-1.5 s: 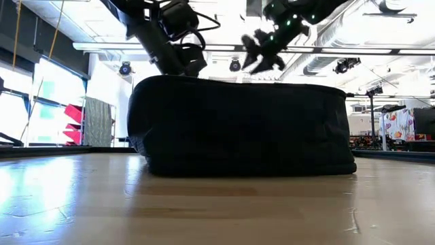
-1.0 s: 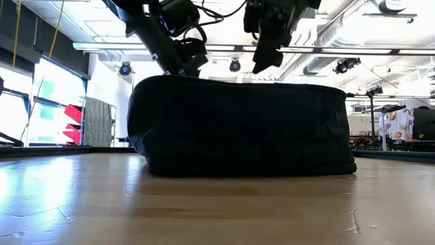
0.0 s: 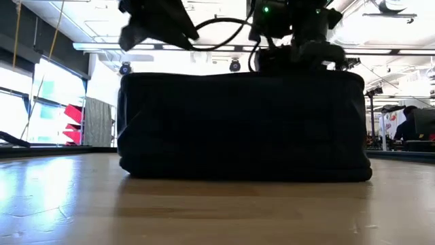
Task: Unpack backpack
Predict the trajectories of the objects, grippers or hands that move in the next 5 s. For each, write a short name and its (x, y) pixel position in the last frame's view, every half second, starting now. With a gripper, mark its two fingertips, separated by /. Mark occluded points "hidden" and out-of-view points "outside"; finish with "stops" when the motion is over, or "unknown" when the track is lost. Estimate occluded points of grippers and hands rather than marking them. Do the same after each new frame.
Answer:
dark navy backpack: (243, 127) (252, 128) (260, 130) (266, 130) (270, 130) (273, 129) (276, 128) (288, 127) (301, 126) stops
robot's left gripper: (192, 47)/(196, 40) outside (201, 145)/(201, 145) (187, 147)/(187, 147) (202, 147)/(202, 147) (190, 158)/(190, 158) (187, 154)/(187, 154) (214, 178)/(214, 178) (199, 180)/(199, 180) (209, 172)/(209, 172) (219, 170)/(219, 170)
robot's right gripper: (297, 131)/(297, 131) (242, 115)/(242, 115) (239, 120)/(239, 120) (245, 119)/(245, 119) (256, 122)/(256, 122) (252, 108)/(252, 108) (317, 133)/(317, 133) (332, 129)/(332, 129) (324, 111)/(324, 113) (333, 104)/(335, 139) (287, 111)/(294, 152)

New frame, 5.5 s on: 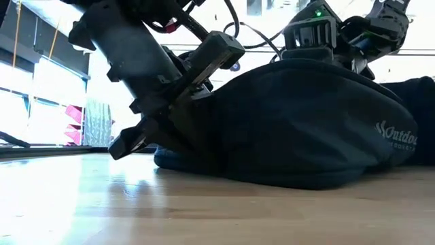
dark navy backpack: (302, 127) (302, 128) (299, 125) (299, 125) (299, 125) (187, 128) (146, 125) (139, 127) (141, 127) (142, 127) (135, 127)
blue rectangular speaker: hidden hidden (235, 90) (287, 63) (321, 51) (334, 76) (332, 118) (321, 131) (322, 134) (323, 138) (324, 139)
robot's left gripper: (221, 170)/(221, 170) (189, 170)/(189, 170) (108, 90)/(108, 90) (199, 58)/(199, 58) (209, 126)/(209, 126) (96, 150)/(96, 150) (53, 143)/(53, 143) (45, 142)/(45, 142) (57, 115)/(57, 115) (59, 99)/(59, 99) (16, 131)/(16, 131)
robot's right gripper: (275, 109)/(284, 150) (265, 112)/(272, 136) (246, 79)/(253, 98) (300, 61)/(304, 68) (329, 40)/(335, 45) (338, 69)/(345, 71) (334, 111)/(342, 111) (322, 126)/(330, 125) (323, 134)/(334, 132) (326, 99)/(337, 100) (267, 19)/(265, 50)

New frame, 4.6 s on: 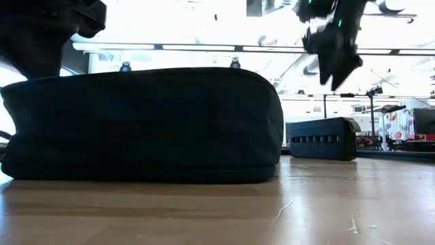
dark navy backpack: (143, 127) (133, 127) (122, 127) (88, 117) (88, 117) (88, 117) (126, 123) (146, 130) (161, 129) (170, 125) (171, 118)
robot's left gripper: (54, 99)/(54, 99) (13, 144)/(13, 144) outside outside (49, 113)/(49, 113) outside outside (1, 167)/(1, 167) (41, 145)/(41, 145) (21, 112)/(21, 112) (27, 149)/(27, 149)
robot's right gripper: (323, 86)/(332, 91) (245, 30)/(244, 60) (122, 57)/(132, 75) (12, 61)/(40, 77) (74, 110)/(92, 117) (61, 101)/(92, 114) (4, 71)/(56, 91) (37, 124)/(82, 122) (10, 208)/(79, 182) (56, 178)/(89, 171) (102, 108)/(123, 111)

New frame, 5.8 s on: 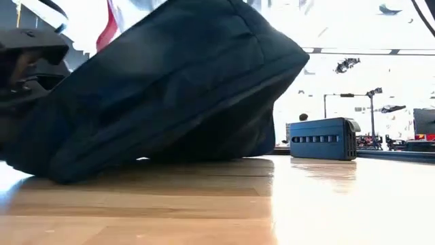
dark navy backpack: (163, 92) (153, 82) (181, 122) (157, 137) (155, 141) (138, 139) (116, 136) (116, 136) (116, 136) (111, 140) (95, 146)
white mesh pouch with red trim: (167, 51) (170, 37) (167, 80) (175, 67) (250, 53) (256, 80) (241, 117) (235, 161) (235, 161) (266, 161) (302, 161)
flat teal case: hidden hidden hidden (174, 97) (249, 73) (265, 106) (262, 155) hidden hidden hidden hidden
pink flower-shaped container: hidden hidden hidden (143, 102) (213, 72) hidden hidden hidden hidden hidden hidden
small red box: hidden hidden hidden (132, 71) (204, 45) hidden hidden hidden hidden hidden hidden
small dark adapter with cable: hidden hidden (133, 58) hidden hidden hidden (182, 108) hidden hidden hidden hidden
robot's left gripper: (60, 189)/(60, 189) (98, 157)/(98, 157) (137, 122)/(137, 122) (101, 186)/(101, 186) (62, 175)/(62, 175) (26, 157)/(26, 157) (27, 122)/(29, 122) (71, 79)/(70, 71) (125, 129)/(127, 123) (134, 145)/(138, 143) (166, 122)/(166, 122)
robot's right gripper: outside/(135, 0) outside/(138, 11) (116, 24)/(131, 36) (126, 6)/(139, 16) outside (238, 6)/(245, 15) (167, 95)/(184, 107) (172, 41)/(198, 73) (336, 155)/(335, 156) (346, 103)/(352, 112) (341, 168)/(345, 168)

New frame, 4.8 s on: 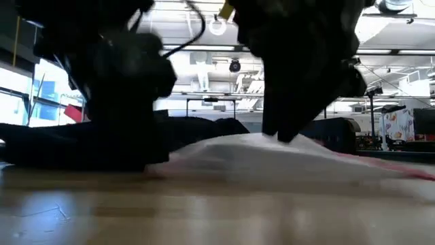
dark navy backpack: (109, 143) (75, 150) (68, 144) (67, 143) (69, 145) (78, 141) stops
white mesh pouch with red trim: (285, 162) (326, 161) (319, 161) (324, 164) (330, 163) (347, 158) (353, 154) (362, 151) (350, 136) (322, 114) (294, 93)
pink flower-shaped container: hidden hidden hidden hidden hidden (305, 154) (309, 160) (319, 157) (314, 142) (293, 119) (273, 96)
robot's left gripper: (161, 166)/(161, 166) (179, 137)/(179, 137) (132, 160)/(132, 160) (77, 134)/(77, 134) (41, 164)/(41, 164) (104, 121)/(104, 121) (182, 116)/(171, 123) (242, 133)/(227, 162) (278, 122)/(277, 124) (264, 8)/(264, 8) outside
robot's right gripper: (272, 138)/(284, 143) outside (423, 84)/(420, 93) (363, 195)/(361, 192) (403, 202)/(397, 197) outside outside outside outside outside (361, 31)/(364, 35)

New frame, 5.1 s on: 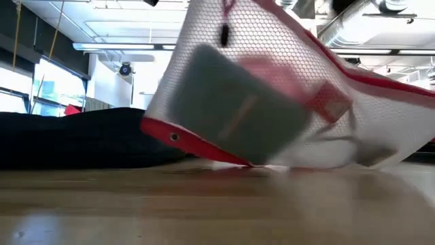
white mesh pouch with red trim: (289, 88) (286, 86) (283, 84) (282, 86) (257, 101) (226, 113) (231, 143) (238, 164) (240, 164) stops
flat teal case: (238, 108) (245, 99) (243, 97) (228, 108) (201, 128) (181, 140) (191, 154) (200, 163) (202, 163) stops
pink flower-shaped container: (268, 92) (281, 84) (292, 88) (276, 99) (243, 118) (226, 131) (285, 158) (332, 176) (337, 176) (346, 176) (357, 176)
small red box: (330, 102) (345, 94) (343, 125) (329, 150) (299, 158) (278, 163) hidden hidden hidden hidden hidden
small dark adapter with cable: (367, 150) (378, 144) (379, 142) (369, 144) (337, 150) hidden hidden hidden hidden hidden hidden
robot's left gripper: outside outside outside outside (124, 33)/(124, 33) (88, 60)/(88, 60) (81, 87)/(57, 75) (169, 78)/(155, 58) (159, 112)/(144, 91) (162, 115)/(151, 96) (159, 134)/(159, 126)
robot's right gripper: (334, 8)/(337, 16) outside outside (281, 9)/(281, 9) (385, 92)/(385, 92) outside outside outside/(429, 28) (335, 93)/(306, 122) (334, 210)/(313, 196) (421, 178)/(380, 182)

